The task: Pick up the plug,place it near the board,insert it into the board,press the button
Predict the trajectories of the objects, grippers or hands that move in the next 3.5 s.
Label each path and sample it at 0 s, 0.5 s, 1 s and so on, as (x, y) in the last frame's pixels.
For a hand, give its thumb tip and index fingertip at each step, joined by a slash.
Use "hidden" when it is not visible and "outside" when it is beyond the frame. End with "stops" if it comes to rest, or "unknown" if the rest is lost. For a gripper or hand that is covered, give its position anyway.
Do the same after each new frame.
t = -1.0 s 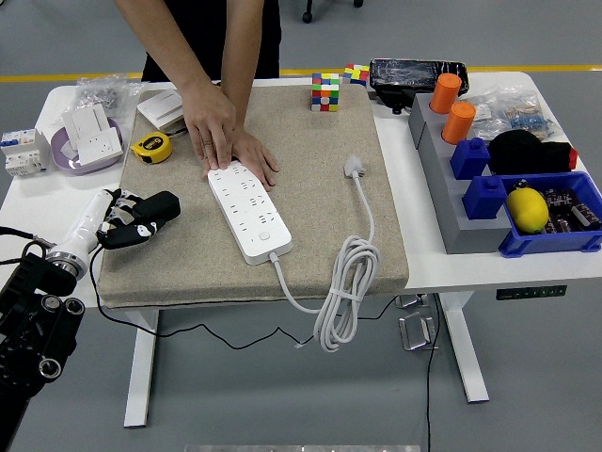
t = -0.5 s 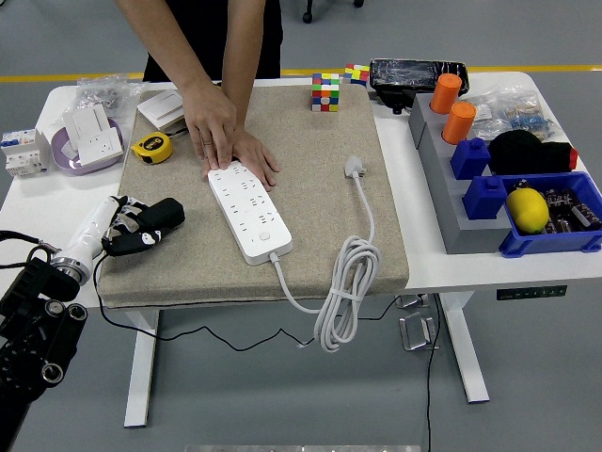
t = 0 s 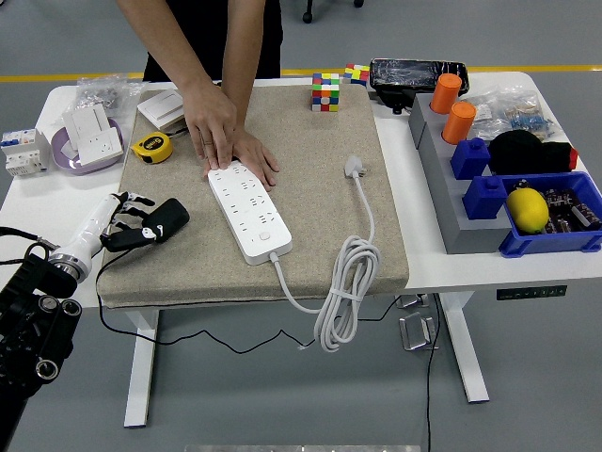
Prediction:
black and white robot hand: (164, 230)/(153, 203) (164, 178)/(144, 163) (115, 97)/(138, 89) (95, 77)/(145, 76) (98, 104)/(139, 102) (73, 117)/(112, 119) (75, 116)/(119, 124) (80, 118)/(126, 129)
human hand on the left: (229, 149)/(224, 167) (229, 149)/(224, 167) (229, 149)/(224, 167) (221, 117)/(220, 136) (205, 47)/(205, 61) (198, 2)/(185, 3) outside (175, 207)/(187, 231)
human hand on the right: (205, 177)/(269, 189) (205, 177)/(269, 189) (205, 177)/(269, 189) (205, 177)/(269, 189) (203, 171)/(270, 188) (204, 160)/(272, 185) (208, 151)/(271, 182) (202, 153)/(266, 181)

